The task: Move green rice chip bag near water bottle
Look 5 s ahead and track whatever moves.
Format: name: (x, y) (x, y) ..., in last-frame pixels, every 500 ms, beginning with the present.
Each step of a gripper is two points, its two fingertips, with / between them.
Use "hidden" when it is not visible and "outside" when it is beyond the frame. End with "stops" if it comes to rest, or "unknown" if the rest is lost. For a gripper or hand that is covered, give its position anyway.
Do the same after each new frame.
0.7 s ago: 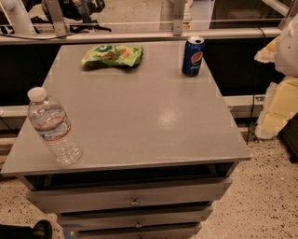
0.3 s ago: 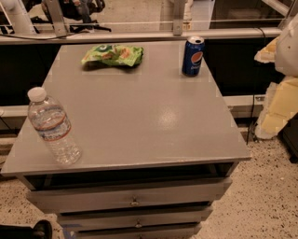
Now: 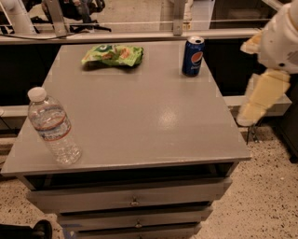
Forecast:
green rice chip bag: (113, 56) (113, 56) (113, 56) (113, 56) (113, 56) (113, 56) (113, 56) (112, 55) (113, 57) (112, 61) (109, 64)
robot gripper with yellow fingers: (243, 122)/(243, 49) (192, 90)/(197, 28) (164, 77)/(174, 23) (147, 73)/(163, 27) (131, 69)/(151, 31) (116, 64)/(137, 33) (108, 65)/(127, 39) (112, 62)/(121, 47) (115, 60)/(118, 52) (114, 60)/(116, 54) (110, 62)/(112, 56)

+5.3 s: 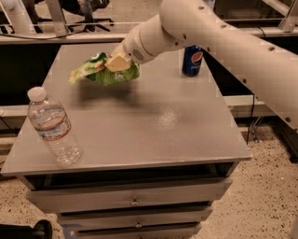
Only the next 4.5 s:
green rice chip bag: (105, 69) (99, 81) (97, 92) (97, 97) (98, 101) (100, 105) (100, 113) stops
robot gripper with yellow fingers: (107, 66)/(109, 60) (99, 78)/(101, 72) (93, 89)/(95, 83) (91, 93)/(93, 87) (91, 97)/(93, 91) (90, 104)/(97, 91) (82, 121)/(102, 85) (91, 126)/(118, 77) (120, 128)/(153, 78) (155, 125)/(190, 73)

